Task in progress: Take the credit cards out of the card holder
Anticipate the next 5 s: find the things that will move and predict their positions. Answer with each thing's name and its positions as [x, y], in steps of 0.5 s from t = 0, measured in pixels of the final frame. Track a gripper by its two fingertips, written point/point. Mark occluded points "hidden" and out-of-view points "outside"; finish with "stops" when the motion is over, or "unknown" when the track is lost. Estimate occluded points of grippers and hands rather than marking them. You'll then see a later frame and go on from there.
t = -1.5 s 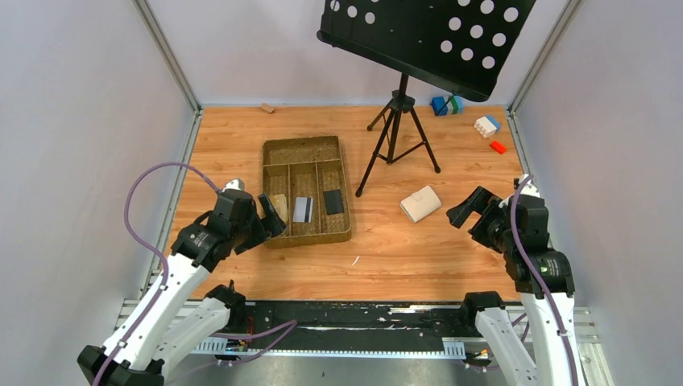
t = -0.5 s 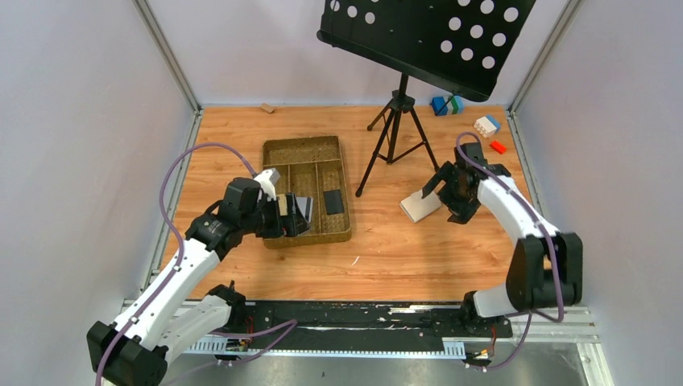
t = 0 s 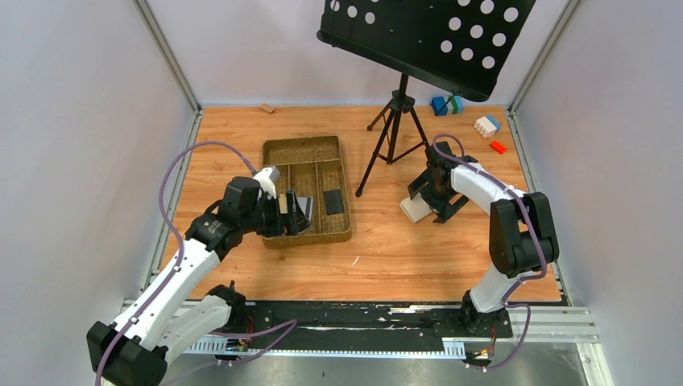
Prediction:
beige card holder: [420, 204] [416, 194] [412, 185] [399, 178] [384, 174] [374, 176] [368, 183] [364, 187] [370, 193] [372, 198] [366, 200]
robot's left gripper: [286, 225]/[310, 224] [282, 226]/[307, 225] [280, 225]/[306, 224] [314, 220]/[334, 222] [346, 196]/[366, 204] [357, 187]/[373, 193] [362, 190]/[362, 190] [357, 195]/[357, 195] [362, 202]/[362, 202] [364, 206]/[364, 206] [361, 205]/[366, 210]
robot's right gripper: [415, 198]/[436, 220] [413, 195]/[432, 217] [412, 192]/[428, 208] [395, 167]/[407, 182] [380, 163]/[388, 176] [363, 172]/[374, 187] [368, 171]/[386, 193] [373, 174]/[391, 199] [371, 174]/[389, 200] [370, 177]/[386, 201] [373, 192]/[377, 197]

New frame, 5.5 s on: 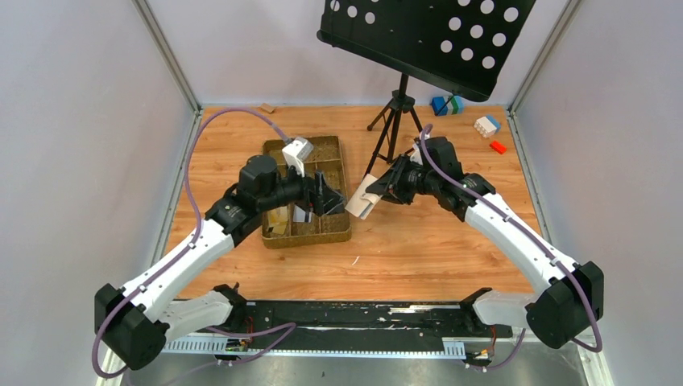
beige card holder: [364, 197] [352, 184] [350, 186] [344, 187] [333, 182] [333, 190] [335, 189] [336, 191] [337, 190] [339, 187] [346, 187]
robot's left gripper: [327, 188]/[346, 199] [340, 203]/[344, 205] [345, 198]/[345, 199] [344, 198]/[344, 198] [329, 193]/[329, 193] [332, 199]/[332, 199] [336, 198]/[336, 198] [335, 198]/[335, 198] [335, 197]/[335, 197] [336, 198]/[336, 198] [344, 196]/[344, 196]
robot's right gripper: [368, 190]/[371, 193] [356, 175]/[358, 176] [352, 179]/[353, 179] [349, 180]/[351, 181] [348, 177]/[370, 180] [334, 192]/[359, 194] [337, 190]/[361, 193] [343, 190]/[363, 194] [365, 198]/[382, 201] [372, 196]/[390, 199] [367, 188]/[381, 192]

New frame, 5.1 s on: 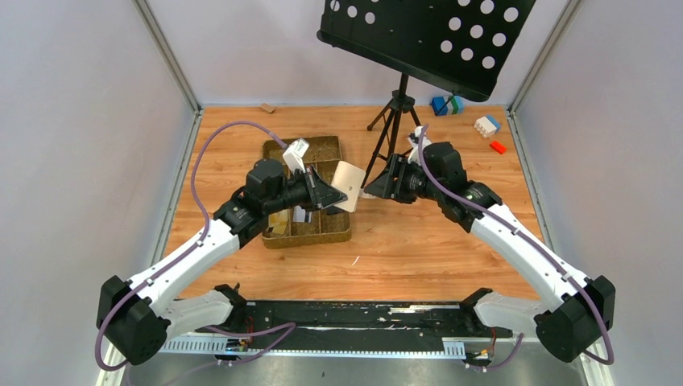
beige card holder: [347, 187] [346, 188] [353, 201] [363, 209] [367, 216] [353, 225] [386, 242] stops
wicker divided tray: [306, 191] [306, 191] [306, 191] [306, 191] [306, 191] [306, 191] [306, 191] [305, 191] [287, 189] [272, 187] [262, 183]
black card: [333, 202] [333, 202] [333, 202] [333, 202] [333, 202] [333, 202] [333, 202] [331, 202] [315, 205] [301, 203] [292, 195]
silver striped card: [303, 209] [303, 209] [303, 209] [303, 209] [303, 209] [303, 209] [303, 209] [301, 209] [283, 207] [269, 205] [261, 203]
tan card: [277, 216] [277, 216] [277, 216] [277, 216] [277, 216] [277, 216] [277, 216] [276, 216] [256, 211] [241, 209] [236, 210]
robot's left gripper: [345, 196]/[345, 196] [343, 197]/[344, 197] [335, 209]/[350, 207] [336, 212]/[352, 211] [309, 199]/[324, 195] [293, 215]/[309, 211] [279, 212]/[297, 211] [283, 208]/[295, 208] [263, 201]/[270, 200] [253, 199]/[254, 199] [250, 195]/[259, 192]
robot's right gripper: [366, 189]/[379, 192] [371, 193]/[372, 193] [368, 194]/[369, 194] [370, 196]/[371, 196] [366, 190]/[367, 190] [377, 203]/[378, 204] [408, 243]/[410, 243] [409, 242]/[420, 244] [403, 235]/[429, 239] [402, 233]/[426, 237] [390, 218]/[419, 224]

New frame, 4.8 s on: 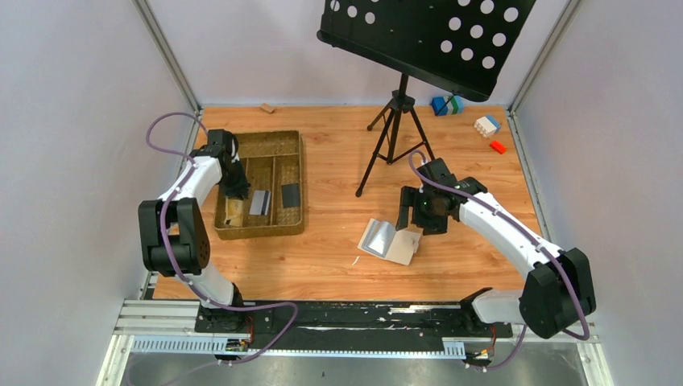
robot's left gripper: [245, 198]/[248, 197] [258, 188]/[275, 184] [321, 219]/[335, 220] [348, 229]/[360, 229] [355, 234]/[368, 233] [369, 240]/[376, 238] [384, 230]/[389, 229] [381, 236]/[384, 235] [376, 244]/[379, 244] [374, 247]/[375, 247] [373, 249]/[374, 249]
robot's right gripper: [398, 228]/[422, 233] [372, 222]/[402, 228] [394, 251]/[412, 257] [401, 254]/[409, 256] [406, 256]/[407, 257] [405, 256]/[406, 257] [405, 256]/[406, 257] [405, 256]/[406, 257] [403, 255]/[404, 256] [408, 242]/[412, 243] [396, 242]/[398, 243]

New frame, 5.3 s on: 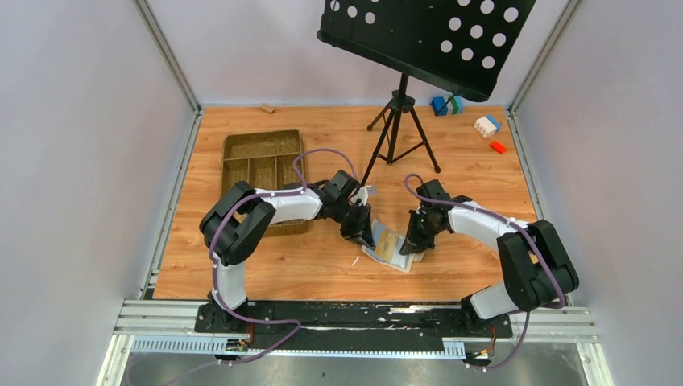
beige card holder: [390, 246] [388, 246] [391, 246] [393, 240] [398, 226] [403, 212] [398, 214] [386, 230] [378, 236] stops
gold credit card: [386, 244] [387, 245] [388, 244] [391, 238] [397, 223] [401, 209] [407, 213] [410, 219] [405, 213] [398, 202] [386, 200]
robot's left gripper: [373, 249]/[375, 249] [374, 251]/[378, 250] [381, 250]/[381, 250] [383, 243]/[383, 243] [391, 227]/[391, 227] [395, 215]/[395, 215] [392, 219]/[392, 219] [376, 226]/[382, 224] [351, 230]/[368, 231] [381, 212]/[389, 209] [391, 205]/[391, 204]
robot's right gripper: [401, 252]/[402, 252] [396, 251]/[397, 251] [394, 251]/[395, 251] [396, 232]/[405, 236] [398, 221]/[408, 230] [401, 210]/[404, 214] [407, 215]/[408, 216] [416, 224]/[417, 224] [412, 218]/[413, 218] [402, 202]/[402, 202] [398, 201]/[398, 202]

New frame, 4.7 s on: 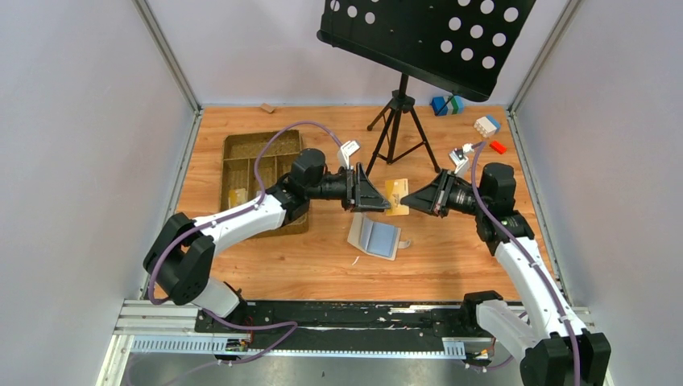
gold credit card: [396, 197] [381, 201] [311, 206] [240, 209] stops
robot's left gripper: [385, 209]/[391, 205] [391, 204]/[391, 204] [313, 195]/[313, 195] [241, 204]/[241, 204] [232, 191]/[232, 191] [240, 199]/[240, 199] [233, 204]/[233, 204] [232, 200]/[244, 200] [286, 205]/[308, 205] [324, 223]/[347, 226] [337, 234]/[360, 237]
robot's right gripper: [401, 199]/[402, 200] [396, 200]/[400, 205] [396, 202]/[406, 211] [398, 202]/[407, 210] [398, 203]/[408, 211] [399, 204]/[409, 212] [399, 204]/[410, 212] [400, 206]/[412, 215] [403, 223]/[420, 234] [400, 240]/[417, 249] [400, 244]/[401, 245]

